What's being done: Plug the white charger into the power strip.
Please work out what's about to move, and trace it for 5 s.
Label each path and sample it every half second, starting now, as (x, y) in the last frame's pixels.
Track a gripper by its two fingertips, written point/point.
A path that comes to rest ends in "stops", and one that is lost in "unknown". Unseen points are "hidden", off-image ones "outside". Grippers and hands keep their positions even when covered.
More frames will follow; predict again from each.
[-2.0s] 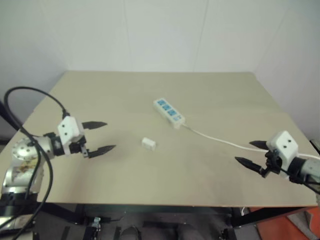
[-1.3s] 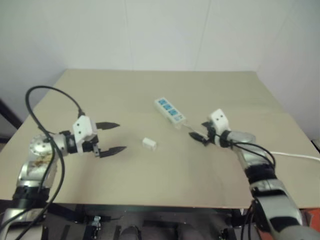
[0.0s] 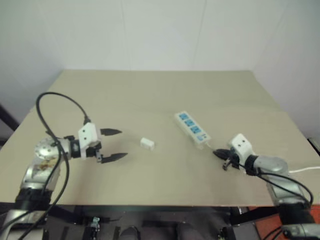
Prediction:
white power strip with blue sockets: (193, 130) (192, 130) (193, 130) (192, 130) (190, 130) (188, 130) (187, 130) (187, 130) (187, 130) (187, 130) (180, 134)
white charger: (149, 144) (149, 144) (149, 144) (149, 144) (148, 144) (146, 145) (146, 145) (146, 145) (146, 145) (148, 144) (156, 126)
left gripper: (122, 131)/(128, 154) (124, 130)/(129, 152) (123, 130)/(129, 151) (126, 128)/(131, 150) (143, 124)/(139, 144) (160, 125)/(148, 141) (157, 134)/(146, 149) (152, 138)/(143, 152) (151, 140)/(145, 152) (152, 141)/(149, 150) (162, 121)/(160, 129)
right gripper: (215, 149)/(213, 152) (210, 143)/(200, 148) (208, 136)/(191, 143) (207, 136)/(189, 141) (206, 136)/(189, 140) (204, 135)/(187, 140) (203, 135)/(186, 140) (203, 135)/(186, 140) (203, 135)/(186, 140) (203, 135)/(186, 140) (198, 137)/(182, 145)

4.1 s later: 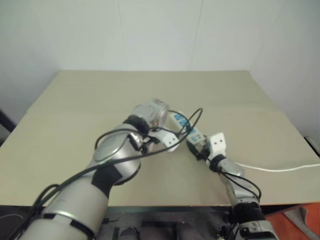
white power strip with blue sockets: (187, 130) (187, 130) (177, 136) (154, 150) (143, 158) stops
white charger: (146, 145) (148, 143) (160, 118) (155, 124) (148, 148) (150, 150) (151, 152) (151, 155) (150, 157) stops
left gripper: (150, 140)/(145, 152) (153, 141)/(150, 150) (166, 111)/(165, 119) (160, 115)/(160, 123) (153, 140)/(153, 148) (156, 143)/(155, 150) (157, 145)/(156, 152) (156, 148)/(155, 156) (154, 150)/(153, 161) (152, 151)/(151, 166) (145, 150)/(144, 169)
right gripper: (203, 135)/(186, 140) (203, 135)/(186, 140) (195, 139)/(180, 148) (174, 146)/(166, 162) (163, 150)/(159, 168) (162, 150)/(158, 169) (162, 150)/(158, 169) stops

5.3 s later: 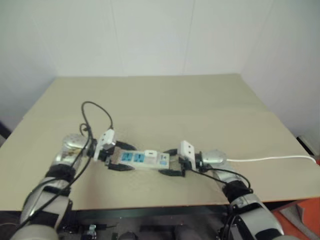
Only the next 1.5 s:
white power strip with blue sockets: (143, 160) (151, 159) stops
white charger: (150, 157) (159, 156) stops
left gripper: (137, 149)/(135, 169) (117, 147)/(117, 170) (108, 147)/(113, 170) (104, 154)/(111, 176)
right gripper: (162, 152)/(158, 171) (196, 151)/(195, 174) (228, 160)/(224, 182) (237, 158)/(231, 180)

